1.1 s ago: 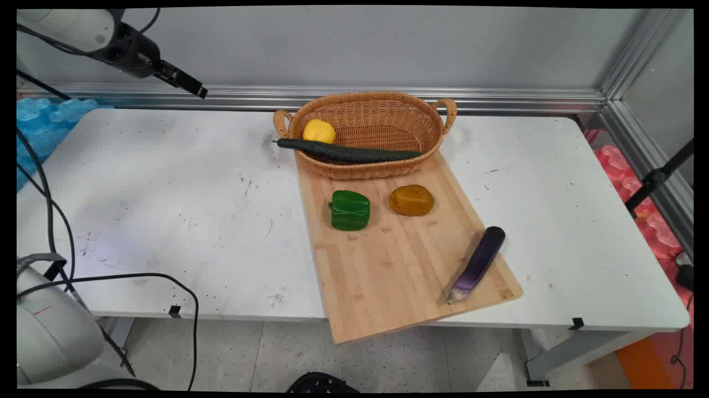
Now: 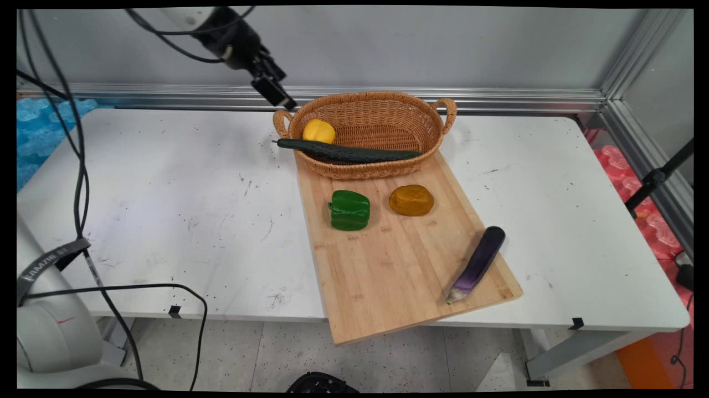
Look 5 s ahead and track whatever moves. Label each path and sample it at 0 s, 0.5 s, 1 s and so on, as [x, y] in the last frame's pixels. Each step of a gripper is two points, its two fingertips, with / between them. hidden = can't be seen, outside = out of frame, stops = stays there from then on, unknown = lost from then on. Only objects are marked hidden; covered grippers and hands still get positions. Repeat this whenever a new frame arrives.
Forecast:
long dark green cucumber: [349, 154] [349, 154] [349, 154] [349, 154] [349, 151] [350, 143] [343, 122] [338, 120] [340, 136] [354, 170] [369, 202]
black robot gripper: [292, 108]/[284, 77] [320, 127]/[317, 96] [341, 145]/[342, 116] [351, 156]/[356, 133] [355, 158]/[361, 141] [357, 152]/[361, 139] [351, 132]/[354, 117] [349, 130]/[351, 114] [355, 146]/[356, 129] [372, 178]/[370, 162] [387, 209]/[385, 193]

